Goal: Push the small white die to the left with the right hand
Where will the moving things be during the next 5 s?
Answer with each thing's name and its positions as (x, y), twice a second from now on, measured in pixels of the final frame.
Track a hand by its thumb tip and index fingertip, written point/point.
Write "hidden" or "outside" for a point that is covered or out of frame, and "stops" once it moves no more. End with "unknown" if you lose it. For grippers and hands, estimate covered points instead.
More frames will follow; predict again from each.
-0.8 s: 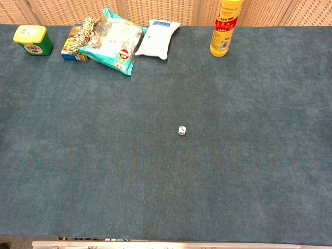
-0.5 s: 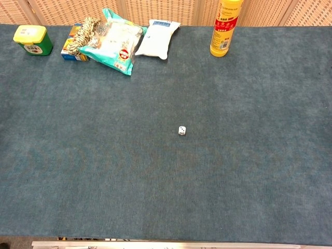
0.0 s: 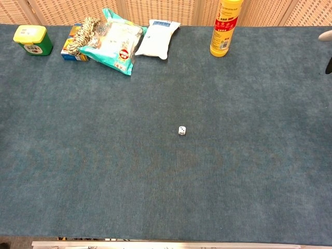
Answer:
small white die: (182, 131) (182, 131) (182, 131) (182, 131) (182, 131) (182, 131) (171, 130) (168, 130) (168, 130) (162, 130) (158, 131)
five-fingered robot hand: (331, 54)/(319, 38) (271, 74)/(236, 64) (227, 94)/(197, 93) (206, 118)/(182, 120) (210, 125)/(189, 128) (207, 127)/(188, 130) (194, 127)/(174, 130) (196, 124)/(176, 127) (191, 128)/(173, 131) (187, 123)/(167, 125) (193, 113)/(173, 112)

